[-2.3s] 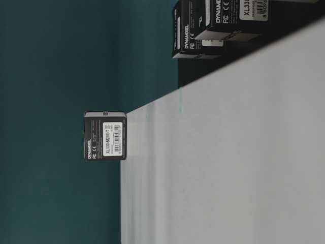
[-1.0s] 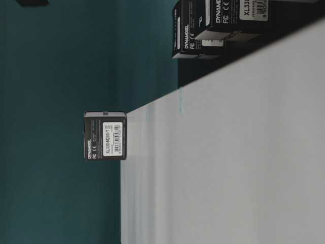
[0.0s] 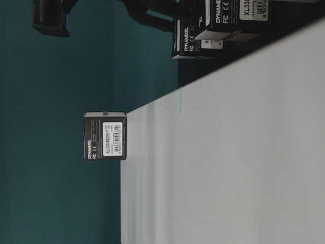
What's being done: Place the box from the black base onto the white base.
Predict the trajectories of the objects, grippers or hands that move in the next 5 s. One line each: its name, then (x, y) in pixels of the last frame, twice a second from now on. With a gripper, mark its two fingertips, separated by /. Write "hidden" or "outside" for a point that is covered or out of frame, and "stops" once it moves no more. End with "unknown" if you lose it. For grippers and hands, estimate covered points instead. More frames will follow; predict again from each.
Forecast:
black Dynamixel box: (199, 29) (130, 28) (71, 97) (95, 143) (104, 148) (106, 143) stops
black robot gripper: (209, 21)/(194, 32) (142, 19)/(133, 28) (82, 92)/(79, 95) (107, 141)/(104, 137) (117, 147)/(113, 142) (122, 138)/(117, 135) (120, 135)/(114, 132) (99, 83)/(95, 75) (70, 27)/(72, 20) (49, 4)/(54, 0) (42, 6)/(49, 2)

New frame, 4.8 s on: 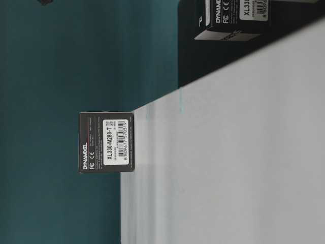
black robot gripper: (45, 5)/(51, 1) (43, 6)/(50, 2) (44, 6)/(51, 2) (44, 6)/(51, 2) (44, 6)/(51, 2) (47, 5)/(54, 1) (50, 4)/(56, 0) (52, 3)/(58, 0) (56, 2)/(61, 0) outside outside

